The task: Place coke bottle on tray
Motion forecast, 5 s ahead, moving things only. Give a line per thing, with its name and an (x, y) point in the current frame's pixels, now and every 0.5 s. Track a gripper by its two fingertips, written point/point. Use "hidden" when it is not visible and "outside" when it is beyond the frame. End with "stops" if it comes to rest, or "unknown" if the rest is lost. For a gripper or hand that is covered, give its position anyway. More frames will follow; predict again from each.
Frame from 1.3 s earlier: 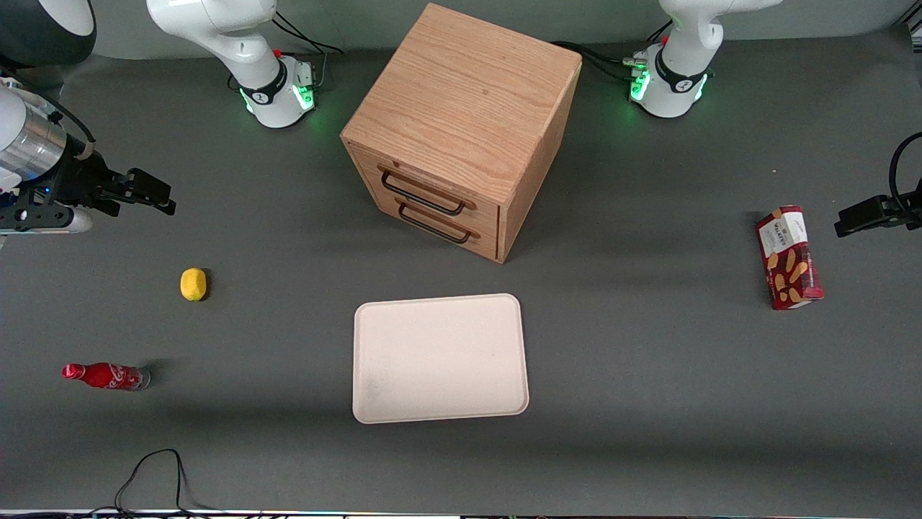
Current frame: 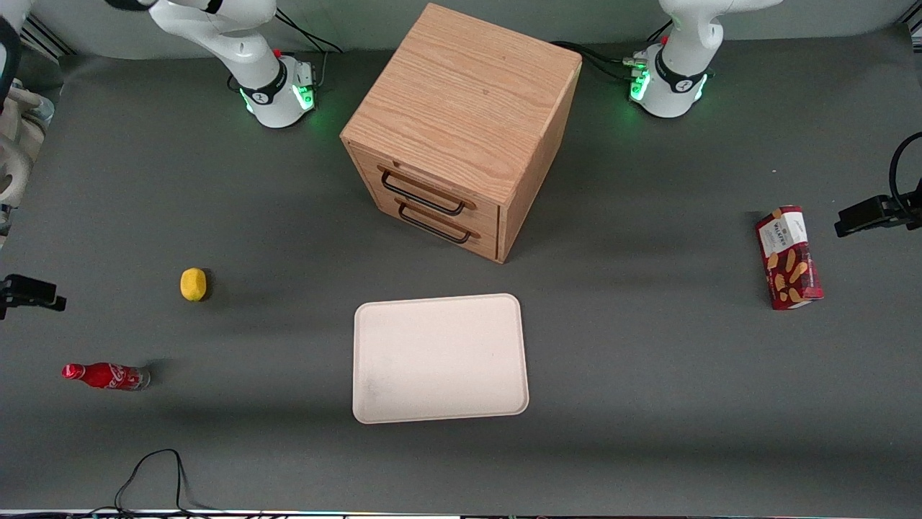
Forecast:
red coke bottle: (109, 376) (109, 376) (109, 376) (109, 376) (109, 377) (107, 375) (112, 345) (116, 315) (180, 318) (289, 349) (343, 371)
gripper: (9, 314)/(64, 306) (17, 361)/(68, 348) (47, 378)/(93, 366) (58, 378)/(102, 367) (67, 377)/(98, 369) (76, 378)/(93, 373) (47, 352)/(65, 347) (40, 301)/(63, 295) (165, 294)/(186, 288) (281, 335)/(300, 332) (328, 372)/(345, 369)

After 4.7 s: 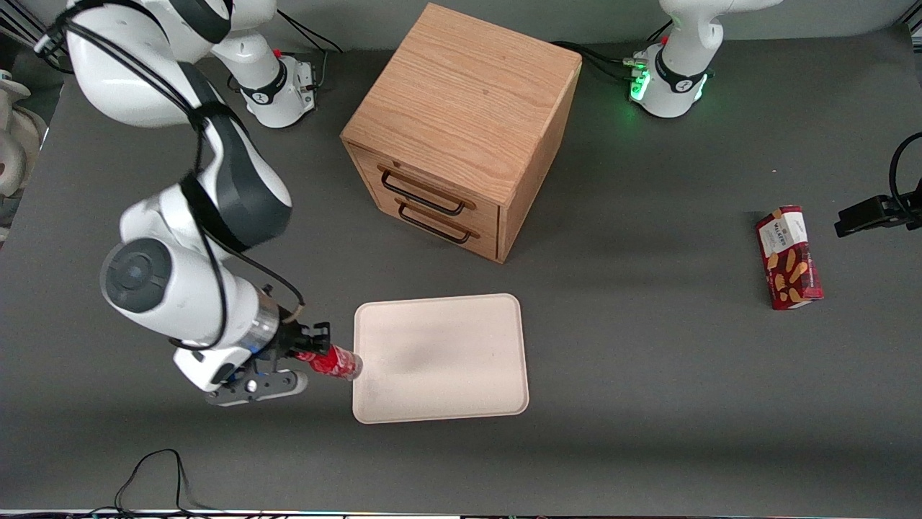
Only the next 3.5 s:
red coke bottle: (330, 360) (351, 378) (365, 383) (370, 383) stops
gripper: (306, 354)/(324, 351) (334, 376)/(350, 373) (343, 378)/(359, 375) (348, 378)/(365, 375) (333, 384)/(375, 376) (303, 375)/(350, 369) (158, 287)/(209, 291) (126, 189)/(176, 195)

